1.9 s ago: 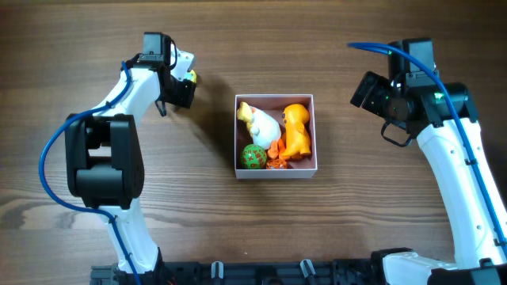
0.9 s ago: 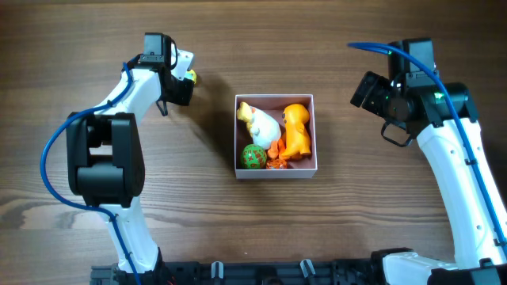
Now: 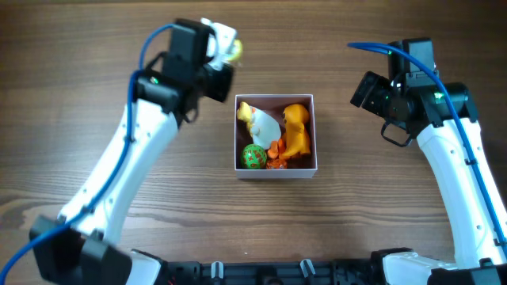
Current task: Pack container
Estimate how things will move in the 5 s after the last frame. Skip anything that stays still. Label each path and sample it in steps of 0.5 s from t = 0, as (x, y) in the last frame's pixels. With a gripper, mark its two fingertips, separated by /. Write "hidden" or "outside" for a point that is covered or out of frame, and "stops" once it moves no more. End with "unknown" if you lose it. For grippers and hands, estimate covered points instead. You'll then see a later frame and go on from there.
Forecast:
small yellow rattle toy with wooden handle: (233, 52) (280, 87) (292, 107) (292, 107) hidden (280, 120) stops
robot's left gripper: (224, 70)/(226, 71) (277, 110)/(278, 110) (287, 128)/(288, 128) (285, 127)/(286, 128) (268, 120)/(303, 124) (174, 85)/(214, 71) (127, 90)/(165, 67) stops
robot's right gripper: (364, 93)/(403, 112) (364, 93)/(403, 112) (364, 93)/(403, 112) (364, 93)/(403, 112) (364, 93)/(403, 112) (364, 93)/(403, 112) (364, 93)/(403, 112) (364, 93)/(403, 112) (364, 93)/(403, 112) (387, 88)/(429, 112) (434, 114)/(477, 139)

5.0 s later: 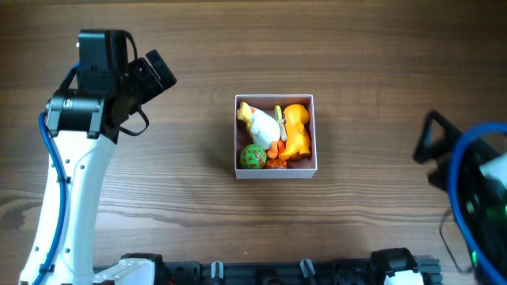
robot's left gripper: (127, 90)/(165, 67) (127, 91)/(165, 67) (127, 91)/(165, 67) (127, 91)/(165, 67) (127, 91)/(165, 67) (127, 91)/(165, 67) (102, 90)/(144, 65) (14, 258)/(61, 252) (71, 205)/(110, 189) (100, 161)/(133, 144) (112, 161)/(147, 147)
robot's right gripper: (434, 114)/(477, 139) (407, 140)/(453, 145) (370, 142)/(413, 142) (364, 150)/(409, 149) (362, 154)/(406, 152) stops

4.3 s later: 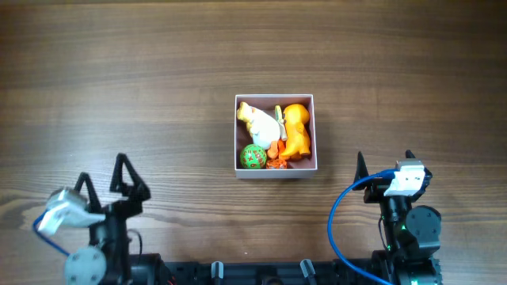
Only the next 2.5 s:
robot's left gripper: (86, 170)/(122, 152) (107, 159)/(142, 145) (118, 159)/(156, 149) stops

